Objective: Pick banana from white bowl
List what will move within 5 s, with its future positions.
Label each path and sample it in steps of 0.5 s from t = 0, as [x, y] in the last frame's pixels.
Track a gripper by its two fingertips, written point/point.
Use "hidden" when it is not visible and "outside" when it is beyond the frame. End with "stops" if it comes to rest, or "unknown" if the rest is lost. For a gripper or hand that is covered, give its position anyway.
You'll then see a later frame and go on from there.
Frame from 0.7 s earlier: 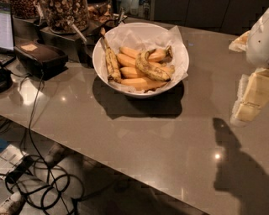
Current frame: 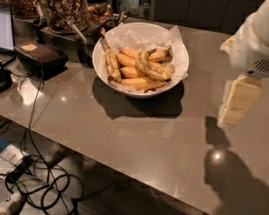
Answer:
robot gripper: [224, 126]/[221, 48] [211, 127]/[210, 51] [197, 128]/[199, 53] [187, 128]/[191, 55] [179, 123]/[184, 52] [169, 115]/[174, 47] [164, 105]/[168, 43] [160, 96]/[164, 40] [156, 93]/[160, 43] [151, 90]/[156, 46] [152, 86]/[156, 53]

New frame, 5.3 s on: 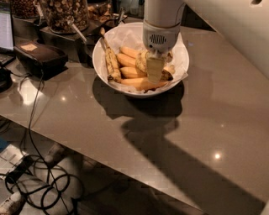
curved brown-spotted banana: [151, 68] [151, 68] [151, 67] [151, 67] [150, 66] [155, 58] [155, 54] [158, 55] [171, 60] [171, 61] [178, 64]
robot gripper: [154, 82]/[157, 59] [155, 80]/[158, 64] [156, 79]/[159, 66] [156, 78]/[159, 65] [156, 78]/[160, 65] [163, 71]/[166, 57] [163, 68]/[166, 53] [165, 70]/[169, 54] [180, 77]/[183, 60] [180, 79]/[183, 61] [190, 84]/[192, 63]

